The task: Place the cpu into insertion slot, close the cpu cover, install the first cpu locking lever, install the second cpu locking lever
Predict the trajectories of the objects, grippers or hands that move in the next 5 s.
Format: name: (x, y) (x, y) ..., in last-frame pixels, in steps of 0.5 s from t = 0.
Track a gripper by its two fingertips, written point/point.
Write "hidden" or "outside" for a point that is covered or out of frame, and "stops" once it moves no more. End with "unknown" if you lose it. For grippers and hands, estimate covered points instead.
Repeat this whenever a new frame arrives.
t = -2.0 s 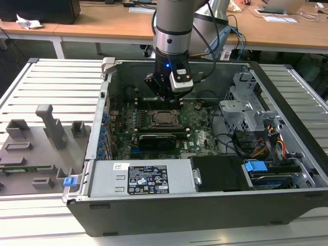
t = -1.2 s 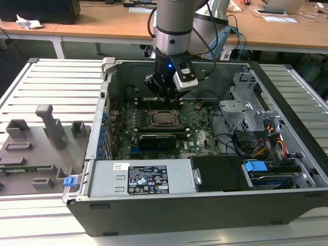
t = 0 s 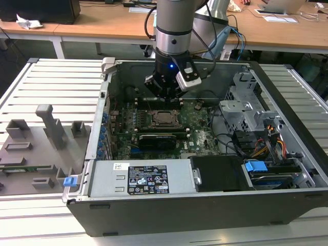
gripper: (167, 108)/(167, 108) (167, 108)/(167, 108) (167, 108)/(167, 108) (167, 108)/(167, 108) (163, 108)/(163, 108) (153, 109)/(153, 109) (147, 108)/(146, 108) (144, 107)/(143, 107) (143, 103)/(143, 103) (142, 101)/(142, 101) (144, 101)/(144, 101)

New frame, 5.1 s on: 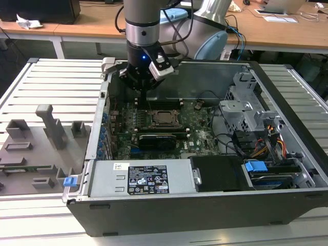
metal CPU locking lever: (149, 105) (149, 104) (149, 104) (149, 104) (151, 104) (154, 104) (160, 106) stops
gripper: (144, 101)/(144, 101) (145, 101)/(144, 101) (145, 101)/(145, 101) (146, 101)/(146, 101) (149, 101)/(149, 101) (153, 101)/(152, 101) (157, 102)/(157, 102) (158, 101)/(158, 101) (161, 103)/(161, 103) stops

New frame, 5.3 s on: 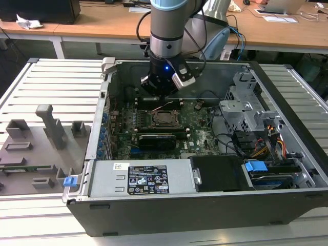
gripper: (162, 105)/(162, 105) (162, 105)/(161, 105) (162, 105)/(162, 105) (165, 105)/(165, 105) (167, 105)/(167, 105) (168, 106)/(168, 106) (169, 106)/(168, 106) (169, 106)/(168, 106) stops

